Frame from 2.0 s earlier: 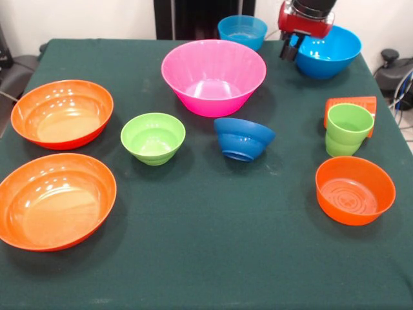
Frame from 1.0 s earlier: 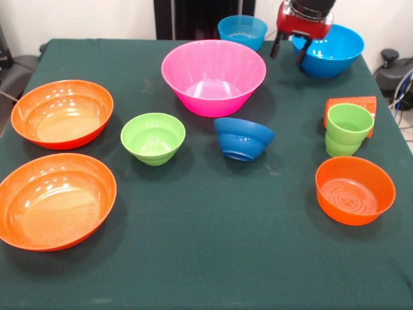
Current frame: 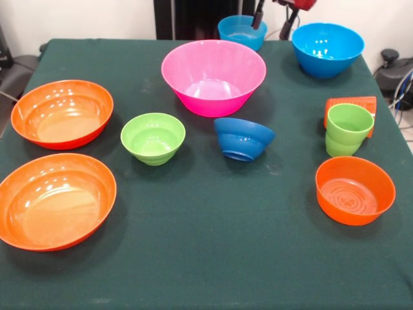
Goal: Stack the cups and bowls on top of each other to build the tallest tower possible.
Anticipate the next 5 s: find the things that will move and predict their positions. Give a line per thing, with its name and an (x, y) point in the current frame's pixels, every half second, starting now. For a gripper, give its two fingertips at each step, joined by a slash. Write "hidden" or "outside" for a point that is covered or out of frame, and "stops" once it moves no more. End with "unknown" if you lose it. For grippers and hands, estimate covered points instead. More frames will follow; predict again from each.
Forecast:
large pink bowl: (214, 77) (214, 77) (214, 77) (214, 77) (215, 77) (226, 80) (208, 73) (199, 69) (199, 69) (200, 67) (210, 59)
robot gripper: (254, 28)/(283, 39) (255, 30)/(283, 40) (256, 36)/(283, 45) (249, 54)/(276, 61) (243, 61)/(268, 67) (235, 62)/(261, 65) (236, 63)/(252, 66) (237, 63)/(247, 67) (237, 63)/(247, 66) (238, 58)/(248, 61) (248, 46)/(258, 48)

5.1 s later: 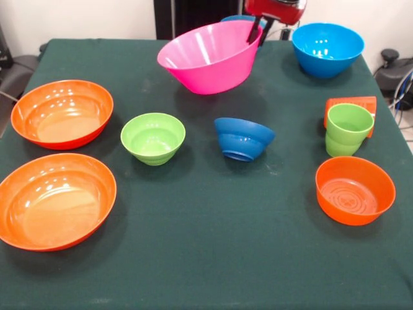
large pink bowl: (212, 57) (223, 49) (236, 52) (268, 64) (287, 75) (291, 83) (288, 85) (286, 79) (271, 50) (272, 28) (301, 39)
robot gripper: (250, 43)/(259, 46) (262, 35)/(272, 38) (274, 37)/(284, 41) (305, 48)/(316, 50) (324, 62)/(335, 63) (328, 73)/(339, 74) (327, 79)/(338, 79) (328, 75)/(339, 78) (318, 41)/(330, 46) (321, 20)/(335, 27) (354, 26)/(367, 32)

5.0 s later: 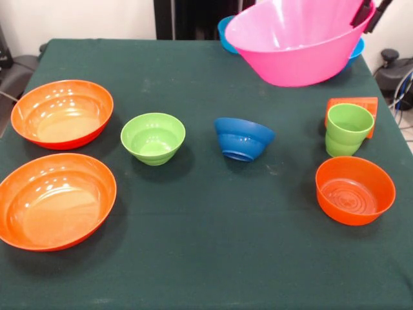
large pink bowl: (301, 39) (310, 37) (315, 39) (314, 51) (316, 91) (310, 114) (305, 123) (309, 124) (312, 129) (316, 131) (319, 132)
small dark blue bowl: (243, 138) (243, 138) (243, 138) (243, 138) (243, 138) (232, 139) (216, 140) (216, 139) (222, 137) (226, 136) (227, 136)
green cup: (348, 129) (348, 129) (348, 129) (348, 129) (348, 129) hidden hidden hidden (352, 130) stops
robot gripper: (354, 26)/(367, 32) (363, 27)/(378, 34) (369, 28)/(383, 36) (368, 38)/(382, 46) (369, 78)/(383, 85) (359, 106)/(373, 110) (355, 118)/(368, 121) (358, 121)/(371, 122) (362, 128)/(376, 132) (365, 136)/(378, 141) (370, 135)/(383, 139)

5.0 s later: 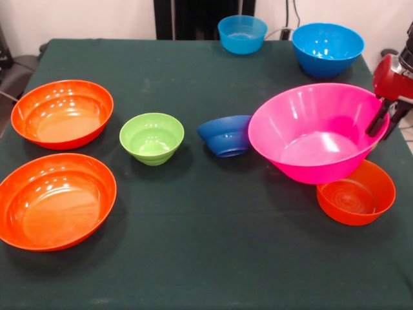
large pink bowl: (319, 132) (329, 125) (348, 114) (359, 132) (351, 138) (345, 139) (344, 139) (344, 139) (352, 141) stops
robot gripper: (370, 135)/(383, 139) (382, 126)/(395, 130) (407, 118)/(412, 123) outside (406, 144)/(412, 149) (399, 145)/(412, 150) (396, 145)/(410, 150) (394, 144)/(410, 150) (391, 138)/(412, 152) (392, 137)/(412, 151) (388, 139)/(412, 153)

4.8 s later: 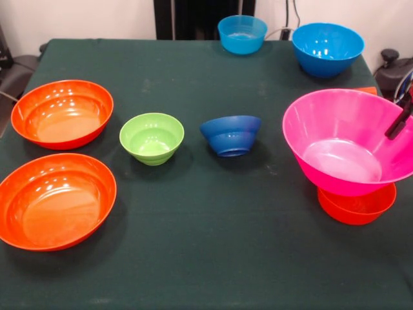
large pink bowl: (352, 141) (352, 141) (352, 141) (355, 143) (362, 149) (362, 151) (363, 152) (367, 152) (366, 150) (354, 138) (331, 113)
small orange bowl: (356, 190) (356, 190) (356, 190) (358, 191) (358, 191) (351, 186) (347, 182) stops
robot gripper: (388, 138)/(412, 152) (387, 140)/(412, 154) (385, 147)/(412, 160) (383, 157)/(412, 171) (384, 163)/(412, 176) (400, 162)/(412, 170) (410, 161)/(412, 167) (412, 160)/(412, 166) (411, 157)/(412, 164) (398, 146)/(406, 153) (371, 124)/(383, 132)

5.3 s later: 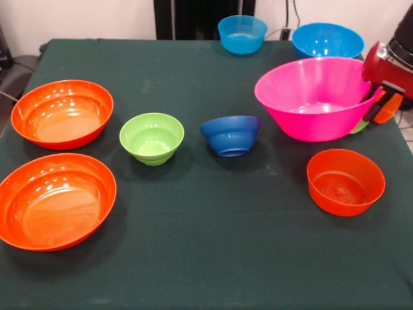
large pink bowl: (318, 98) (312, 98) (325, 109) (340, 121) (353, 124) (361, 121) (365, 118) (342, 130) (317, 149) (314, 169) (314, 189)
green cup: (350, 113) (364, 105) (369, 103) (371, 101) (372, 101) hidden hidden (369, 101) stops
orange ribbed cup: (382, 105) (390, 97) (396, 98) hidden hidden hidden hidden hidden hidden hidden hidden
small orange bowl: (346, 182) (346, 182) (346, 183) (349, 187) (352, 192) (352, 192) (352, 192) (352, 191) (351, 188) hidden hidden
robot gripper: (356, 111)/(366, 120) (350, 110)/(361, 119) (363, 120)/(373, 132) (379, 132)/(390, 144) (396, 133)/(407, 145) outside outside (385, 142)/(394, 154) (360, 168)/(373, 176) (359, 186)/(372, 192) (362, 202)/(376, 206)

